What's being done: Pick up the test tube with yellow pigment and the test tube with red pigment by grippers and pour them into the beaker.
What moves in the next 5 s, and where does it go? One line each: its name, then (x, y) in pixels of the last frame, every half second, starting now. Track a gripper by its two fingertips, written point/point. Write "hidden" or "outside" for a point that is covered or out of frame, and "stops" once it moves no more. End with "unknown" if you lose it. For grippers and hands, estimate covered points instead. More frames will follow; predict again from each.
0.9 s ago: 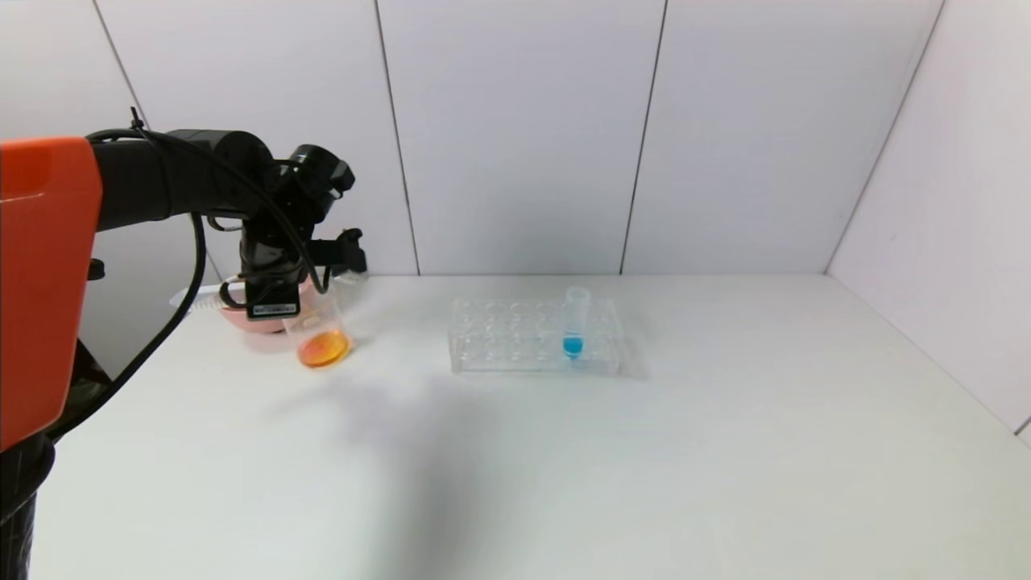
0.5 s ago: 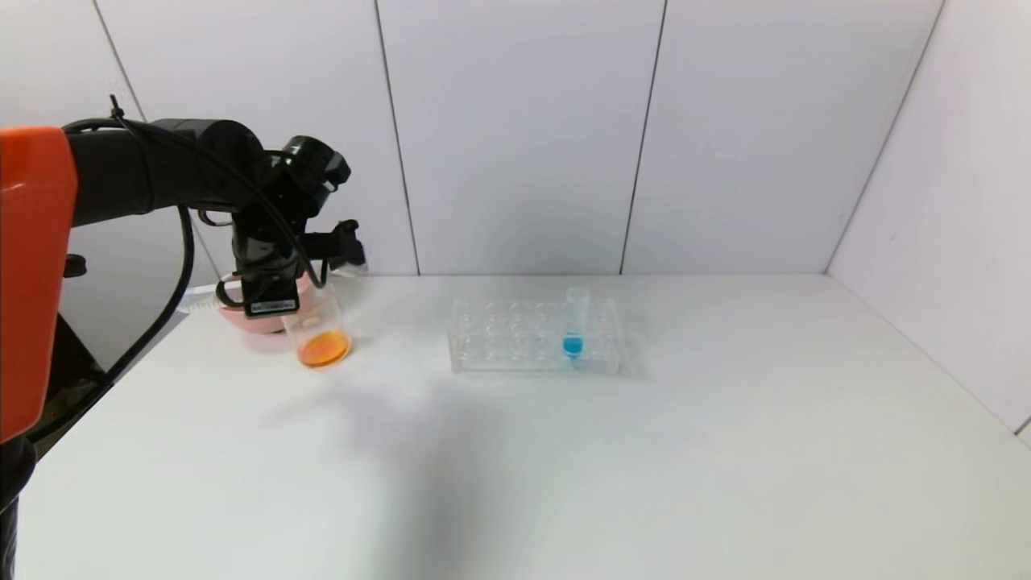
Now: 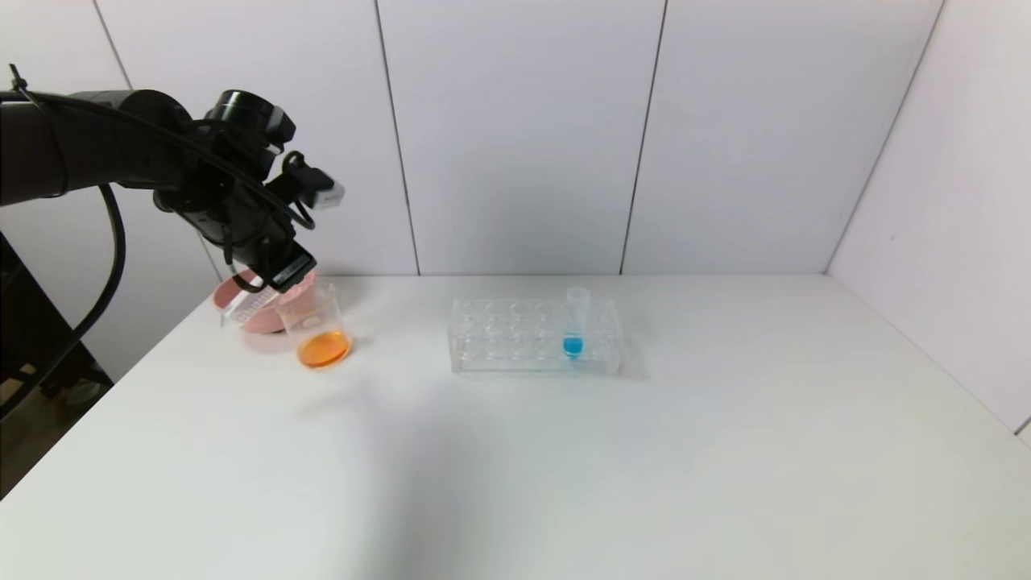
clear empty test tube: (271, 267) (251, 266) (248, 277) (247, 288) (245, 300) stops
robot's left gripper: (280, 263)/(292, 273) (249, 245)/(267, 247) (198, 221)/(217, 219) (224, 223)/(240, 220) (235, 235)/(253, 232) (214, 236)/(270, 227) (214, 204)/(286, 193) (266, 191)/(340, 183) (195, 175)/(296, 190) outside/(77, 222) outside

